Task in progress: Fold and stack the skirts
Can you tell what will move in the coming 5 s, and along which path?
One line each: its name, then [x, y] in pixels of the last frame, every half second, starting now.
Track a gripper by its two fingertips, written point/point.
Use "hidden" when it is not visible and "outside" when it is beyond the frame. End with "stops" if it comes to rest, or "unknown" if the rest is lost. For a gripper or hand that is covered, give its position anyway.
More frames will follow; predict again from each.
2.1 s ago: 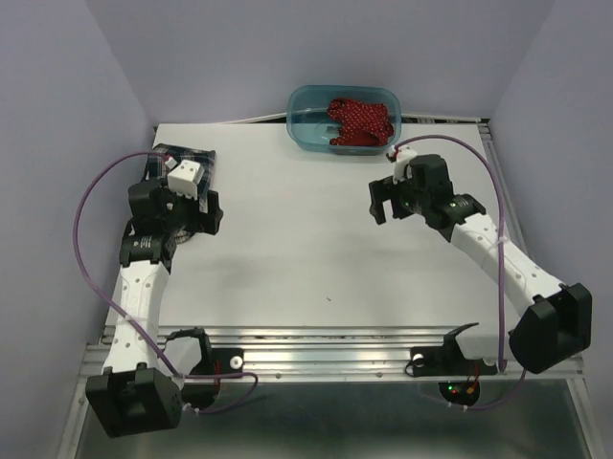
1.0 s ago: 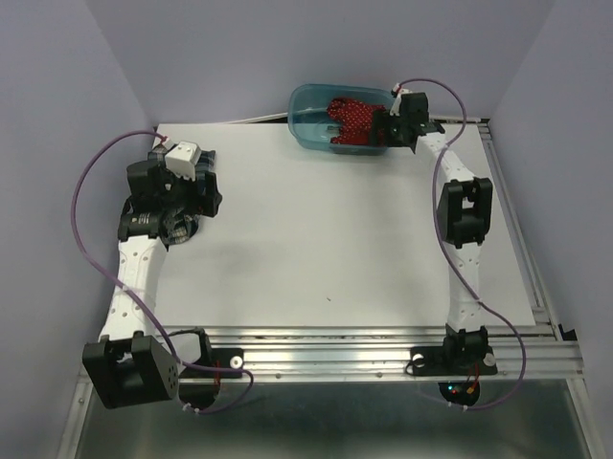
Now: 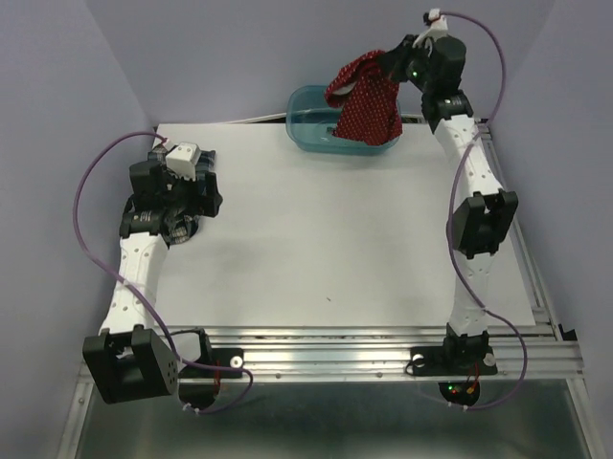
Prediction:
red polka-dot skirt: [366, 99] [391, 87] [360, 202] [340, 223] [341, 220] [341, 220] [341, 220] [327, 223] [323, 229] [322, 229] [314, 228]
robot's left gripper: [191, 192]/[221, 198] [186, 181]/[218, 189] [206, 197]/[231, 218] [263, 228]/[271, 256] [313, 247]/[311, 273] [331, 250]/[327, 264] [332, 193]/[332, 193] [289, 165]/[289, 165] [284, 170]/[284, 170] [281, 172]/[281, 172] [257, 199]/[257, 199]
robot's right gripper: [377, 54]/[377, 54] outside [355, 159]/[355, 159] [346, 203]/[349, 202] [358, 214]/[360, 214] [364, 207]/[380, 204] [379, 210]/[396, 204] [376, 209]/[387, 204] [321, 260]/[334, 241] [329, 265]/[329, 265] [344, 199]/[344, 199]

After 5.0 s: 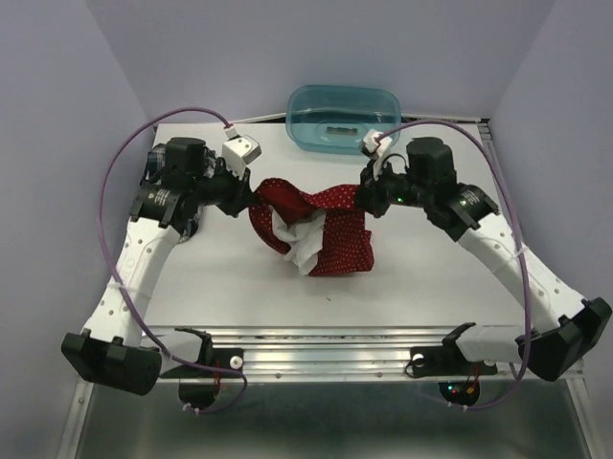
red polka-dot skirt: [314, 228] [325, 226] [329, 217] [326, 239] [321, 260] [321, 260] [321, 260] [321, 211] [323, 190] [333, 216] [335, 221]
robot's left gripper: [257, 199]/[257, 199] [259, 189]/[259, 189] [257, 167]/[257, 167] [256, 256]/[260, 275] [269, 195]/[281, 213] [289, 189]/[303, 198] [311, 203]/[314, 205] [289, 146]/[289, 146] [261, 225]/[272, 256] [274, 235]/[279, 258] [286, 236]/[294, 255]
robot's right gripper: [344, 199]/[344, 199] [369, 215]/[369, 215] [379, 176]/[379, 176] [368, 293]/[371, 270] [377, 215]/[388, 208] [365, 215]/[378, 214] [358, 224]/[360, 224] [369, 155]/[369, 155] [384, 253]/[392, 223] [386, 261]/[391, 245] [377, 259]/[384, 246]

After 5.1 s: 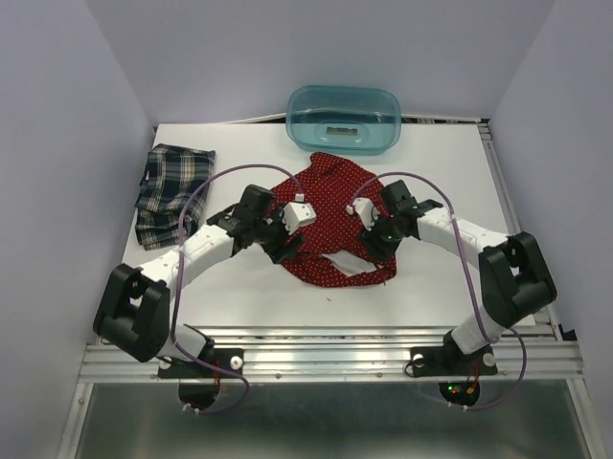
red polka-dot skirt: [335, 221] [334, 221] [330, 219] [330, 219] [328, 217] [325, 215] [328, 218] [328, 218] [339, 215] [352, 211] [351, 211]
robot's left gripper: [285, 236]/[294, 255] [273, 230]/[288, 247] [268, 228]/[283, 244] [267, 228]/[282, 243] [271, 227]/[283, 247] [315, 250]/[317, 267] [330, 253]/[332, 267] [329, 259]/[331, 267] [311, 235]/[311, 235] [274, 235]/[274, 235] [338, 223]/[343, 246]
robot's right gripper: [371, 258]/[379, 245] [364, 256]/[367, 249] [360, 243]/[367, 232] [353, 250]/[360, 238] [365, 196]/[365, 196] [392, 204]/[392, 204] [396, 219]/[396, 219] [396, 220]/[396, 220] [420, 215]/[420, 215] [423, 232]/[423, 232] [423, 234]/[423, 234]

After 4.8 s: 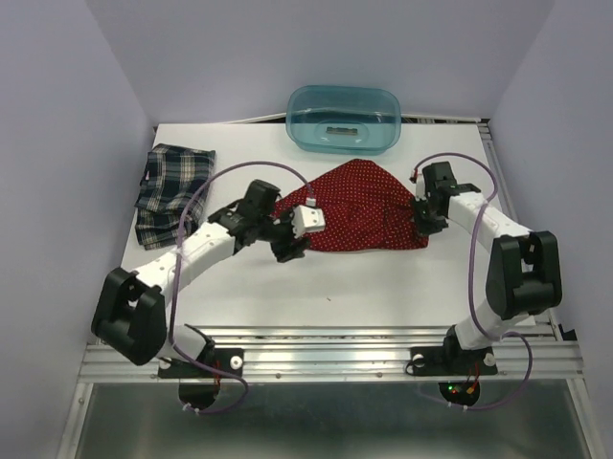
red polka-dot skirt: [351, 211] [351, 211] [351, 211] [350, 211] [349, 211] [346, 212] [338, 223] [335, 222] stops
robot's left gripper: [300, 234]/[304, 254] [375, 223]/[382, 244] [383, 226]/[389, 241] [380, 230]/[385, 246] [367, 235]/[367, 235] [311, 219]/[311, 219] [294, 239]/[294, 239] [287, 235]/[287, 235] [282, 234]/[282, 234] [274, 233]/[281, 239] [277, 241]/[285, 247]
robot's right gripper: [421, 235]/[421, 235] [423, 233]/[423, 233] [424, 233]/[424, 233] [425, 233]/[425, 233] [429, 232]/[429, 232] [432, 229]/[432, 229] [404, 240]/[409, 241] [392, 192]/[407, 188] [388, 229]/[397, 221] [386, 230]/[388, 228] [384, 229]/[385, 229]

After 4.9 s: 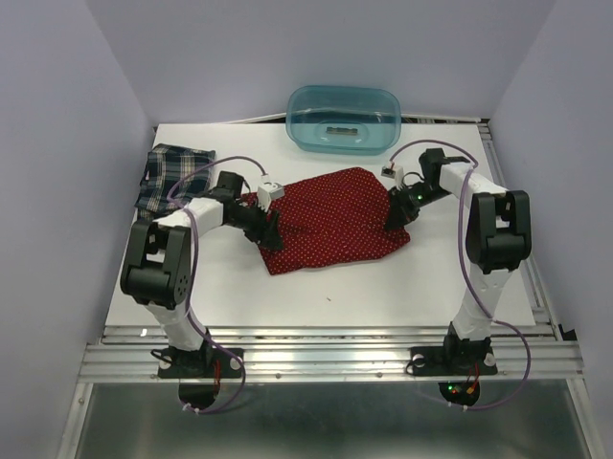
red polka-dot skirt: [330, 221] [330, 220] [326, 202] [324, 189] [329, 209] [332, 223] [335, 238] [335, 242] [325, 246] [316, 249] [316, 254]
robot's left gripper: [276, 240]/[284, 246] [280, 242]/[287, 246] [283, 237]/[283, 237] [238, 151]/[238, 151] [225, 181]/[225, 181] [249, 179]/[258, 184] [237, 165]/[252, 172] [252, 221]/[262, 229] [266, 203]/[274, 208] [288, 179]/[300, 187] [264, 227]/[277, 235]
robot's right gripper: [385, 229]/[385, 229] [384, 227]/[384, 227] [384, 217]/[385, 217] [412, 120]/[414, 119] [432, 127]/[434, 126] [386, 165]/[399, 161] [392, 158]/[406, 152] [378, 240]/[386, 234] [355, 287]/[361, 277] [344, 233]/[352, 224] [369, 247]/[377, 237]

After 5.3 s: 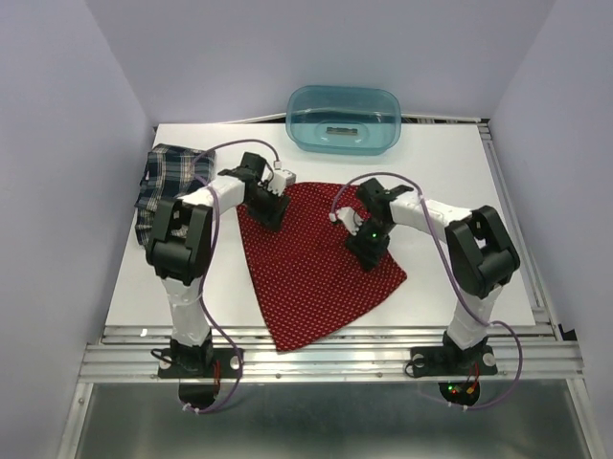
red polka-dot skirt: [316, 260] [312, 267] [309, 270] [308, 268] [308, 268] [308, 268] [308, 268] [308, 266] [311, 246] [318, 235] [317, 249]
robot's left gripper: [269, 222]/[281, 230] [289, 220]/[299, 230] [279, 207]/[290, 218] [266, 167]/[276, 178] [268, 178]/[276, 188] [267, 175]/[275, 186] [268, 170]/[275, 181] [272, 182]/[272, 183] [269, 159]/[269, 159] [259, 154]/[259, 154] [250, 220]/[250, 220]
robot's right gripper: [364, 272]/[370, 260] [356, 259]/[362, 249] [379, 217]/[389, 208] [377, 219]/[383, 213] [377, 218]/[382, 213] [372, 213]/[379, 206] [373, 224]/[379, 218] [378, 222]/[378, 222] [382, 190]/[382, 190] [388, 186]/[388, 186] [383, 232]/[383, 232]

